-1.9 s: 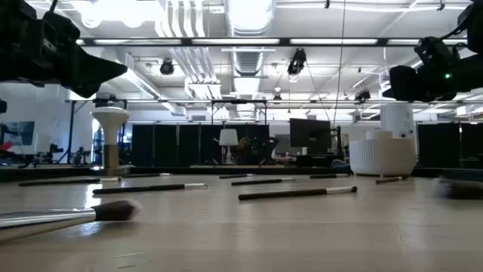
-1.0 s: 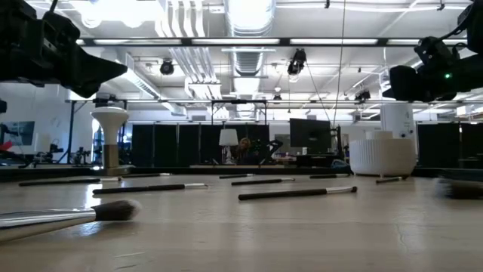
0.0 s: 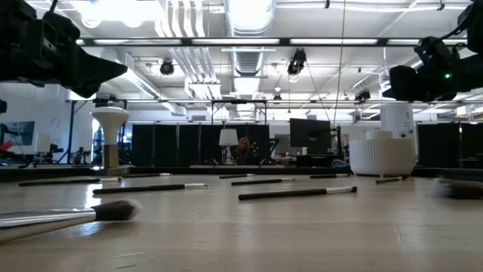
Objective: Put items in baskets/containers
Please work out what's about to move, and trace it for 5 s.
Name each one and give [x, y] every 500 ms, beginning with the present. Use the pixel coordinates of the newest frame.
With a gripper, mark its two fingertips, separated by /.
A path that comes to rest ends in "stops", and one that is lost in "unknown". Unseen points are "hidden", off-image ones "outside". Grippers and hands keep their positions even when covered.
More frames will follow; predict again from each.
small black makeup brush: [392, 180] [392, 180] [392, 180] [392, 180] [392, 180] [392, 180] [393, 179] [394, 179] [399, 178] [405, 177] [351, 137]
robot's right gripper: [384, 96]/[384, 96] [384, 96]/[384, 96] [374, 84]/[374, 84] [353, 73]/[353, 73] [352, 116]/[352, 116] [389, 152]/[394, 154] [405, 168]/[417, 171] [398, 177]/[408, 179] [391, 180]/[396, 181] [372, 169]/[372, 169] [348, 100]/[348, 100]

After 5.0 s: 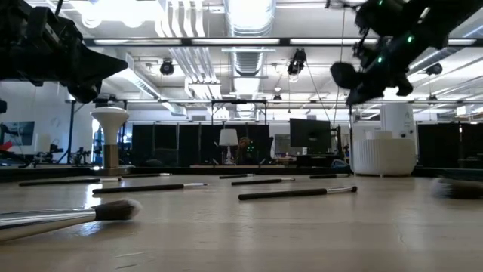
small black makeup brush: [351, 137] [371, 94] [380, 104] [386, 127] [390, 136] [379, 142] stops
robot's left gripper: [125, 77]/[125, 77] [125, 78]/[125, 78] [124, 77]/[124, 77] [125, 78]/[125, 78] [126, 83]/[126, 83] [128, 92]/[128, 92] [131, 103]/[131, 103] [149, 91]/[149, 91] [140, 116]/[140, 116] [121, 146]/[123, 146] [114, 170]/[117, 171]
robot's right gripper: [348, 100]/[348, 100] [364, 66]/[364, 66] [372, 73]/[373, 73] [381, 103]/[381, 103] [380, 112]/[381, 112] [373, 99]/[377, 99] [339, 88]/[339, 88] [322, 73]/[322, 73] [313, 66]/[314, 66] [313, 72]/[313, 72] [312, 73]/[312, 73]

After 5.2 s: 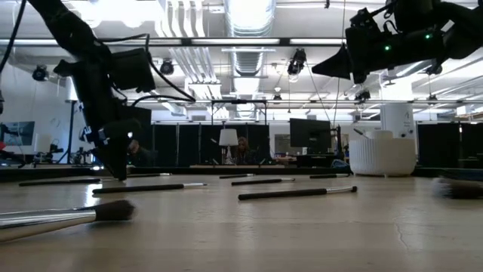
thin black makeup brush: [70, 181] [87, 177] [133, 145] [193, 99] [213, 91] [233, 82] [238, 80] [250, 85] [286, 82] [343, 85] [363, 104]
robot's left gripper: [117, 177]/[120, 177] [103, 188]/[103, 188] [184, 117]/[184, 117] [201, 82]/[201, 82] [221, 59]/[221, 59] [239, 43]/[239, 43] [236, 49]/[236, 49] [229, 52]/[229, 52] [207, 59]/[207, 56] [194, 75]/[194, 75] [193, 76]/[193, 76]
robot's right gripper: [311, 71]/[311, 71] [311, 71]/[311, 71] [310, 77]/[310, 77] [283, 89]/[283, 89] [260, 60]/[261, 67] [241, 52]/[243, 61] [223, 66]/[225, 69] [231, 68]/[231, 68] [279, 55]/[280, 56] [334, 72]/[334, 72] [350, 87]/[350, 87]

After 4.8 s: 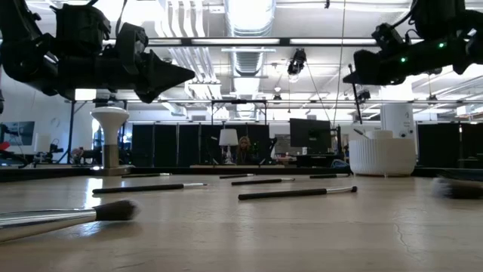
thin black makeup brush: [355, 94] [374, 119] [379, 130] [375, 132] [372, 134] [374, 140] [378, 147] stops
robot's left gripper: [193, 76]/[193, 76] [193, 76]/[193, 76] [194, 75]/[194, 75] [194, 75]/[194, 75] [194, 75]/[194, 75] [194, 77]/[194, 77] [194, 79]/[194, 79] [191, 122]/[191, 122] [173, 141]/[174, 139] [190, 164]/[193, 164] [190, 172]/[193, 172]
robot's right gripper: [344, 82]/[344, 82] [359, 101]/[360, 101] [364, 114]/[365, 114] [364, 114]/[366, 114] [363, 114]/[367, 114] [362, 105]/[364, 105] [349, 91]/[350, 91] [343, 80]/[343, 80] stops

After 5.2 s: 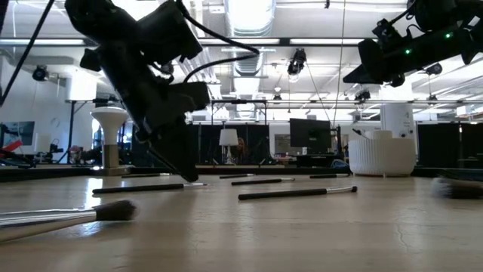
black brush with silver tip: [150, 188] [150, 188] [153, 181] [200, 125] [222, 108] [229, 119] [199, 188] [159, 189] [128, 190] [115, 192] [124, 192]
robot's left gripper: [189, 179]/[192, 179] [188, 191]/[190, 192] [203, 166]/[203, 166] [234, 86]/[234, 86] [232, 40]/[232, 40] [229, 29]/[229, 29] [224, 82]/[224, 82] [152, 171]/[152, 171] [124, 183]/[117, 183] [87, 173]/[77, 173] [78, 191]/[67, 193]
robot's right gripper: [343, 81]/[343, 81] [343, 81]/[343, 81] [343, 82]/[344, 82] [338, 79]/[339, 79] [311, 61]/[311, 62] [264, 41]/[264, 44] [258, 60]/[258, 65] stops

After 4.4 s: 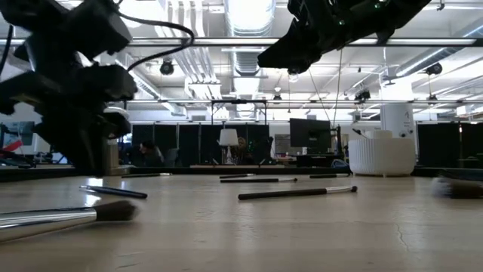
black brush with silver tip: [113, 192] [122, 192] [131, 191] [146, 192] [173, 183] [195, 177] [205, 186] [207, 186] [210, 186] [206, 183] [209, 150]
robot's left gripper: [96, 172]/[86, 171] [79, 189]/[68, 191] [74, 205]/[74, 205] [111, 193]/[111, 193] [141, 169]/[141, 169] [152, 157]/[152, 157] [155, 153]/[155, 153] [149, 159]/[149, 159] [147, 162]/[147, 162] [151, 142]/[151, 142] [158, 99]/[157, 96]
robot's right gripper: [259, 60]/[259, 64] [259, 59]/[259, 64] [259, 58]/[259, 63] [236, 101]/[239, 106] [202, 121]/[210, 128] [170, 157]/[183, 160] [168, 169]/[173, 169] [208, 176]/[212, 175] [213, 189]/[216, 188] [205, 181]/[205, 180] [199, 152]/[199, 152]

